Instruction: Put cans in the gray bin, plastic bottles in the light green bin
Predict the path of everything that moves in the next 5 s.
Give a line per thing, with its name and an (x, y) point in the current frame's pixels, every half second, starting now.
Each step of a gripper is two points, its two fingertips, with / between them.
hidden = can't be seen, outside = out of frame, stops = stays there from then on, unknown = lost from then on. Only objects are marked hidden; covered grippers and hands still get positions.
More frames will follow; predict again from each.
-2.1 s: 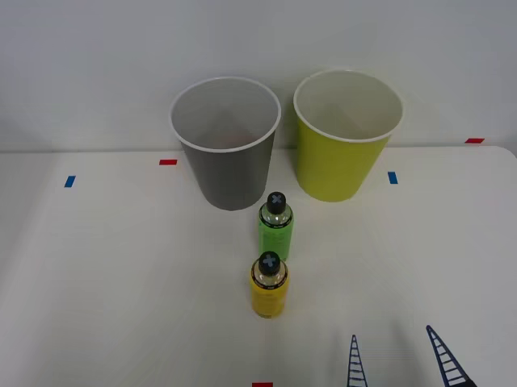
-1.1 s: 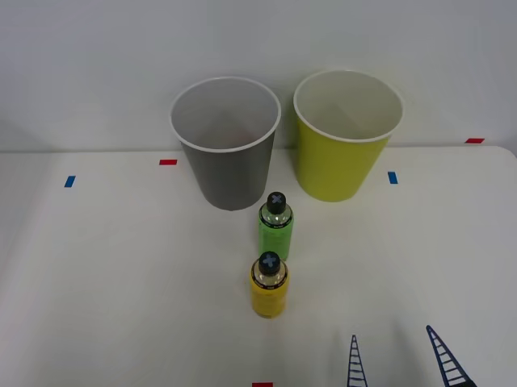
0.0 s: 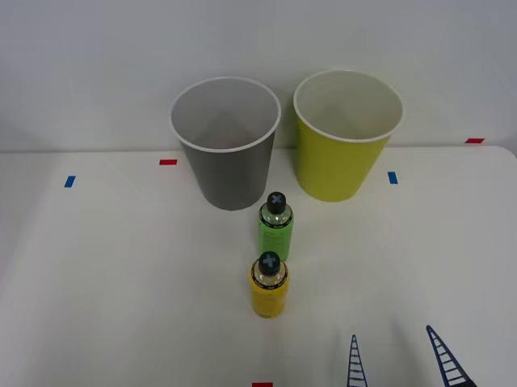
robot's right gripper: (357, 339)/(426, 331) (357, 339)/(426, 331) (371, 339)/(404, 331) (335, 344)/(395, 319) (320, 342)/(374, 306) (288, 330)/(338, 290) (264, 306)/(310, 266) (246, 296)/(291, 257) (243, 292)/(288, 254) (243, 287)/(284, 251) (259, 278)/(276, 260)

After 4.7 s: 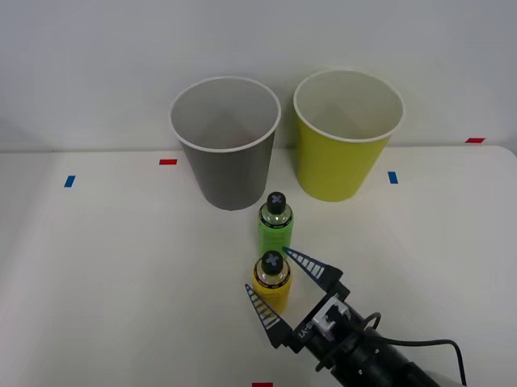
yellow plastic bottle with black cap: (271, 285) (277, 282) (283, 284) (311, 301) (328, 247) (340, 177) (351, 104) (359, 66) (367, 39) (368, 44) (348, 121)
robot's right gripper: (249, 286)/(283, 252) (263, 270)/(269, 264) (267, 269)/(273, 263) (300, 287)/(307, 283) (322, 235)/(330, 231) (345, 158)/(353, 157) (349, 79)/(357, 79) (348, 23)/(355, 24) (367, 16)/(374, 16) (366, 26)/(373, 25) (348, 28)/(392, 23)

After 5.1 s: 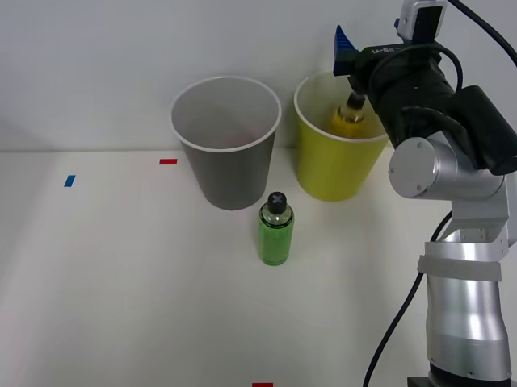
yellow plastic bottle with black cap: (344, 134) (330, 145) (330, 150) (330, 151) (329, 148) stops
robot's right gripper: (344, 28)/(395, 22) (336, 27)/(397, 22) (346, 43)/(405, 42) (376, 81)/(440, 83) (385, 135)/(455, 130) (374, 221)/(440, 216) (370, 269)/(434, 264) (371, 298)/(434, 289) (365, 329)/(427, 319) (350, 338)/(413, 334) (380, 342)/(445, 348)

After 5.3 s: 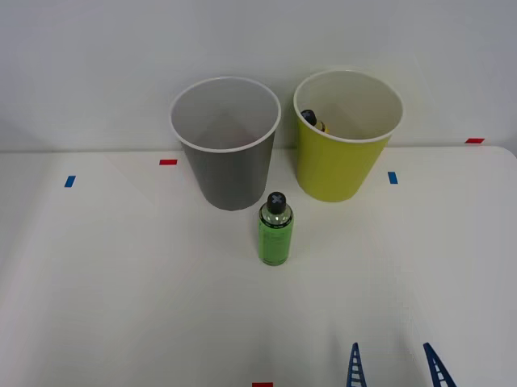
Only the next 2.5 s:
robot's right gripper: (359, 347)/(424, 347) (347, 342)/(413, 338) stops

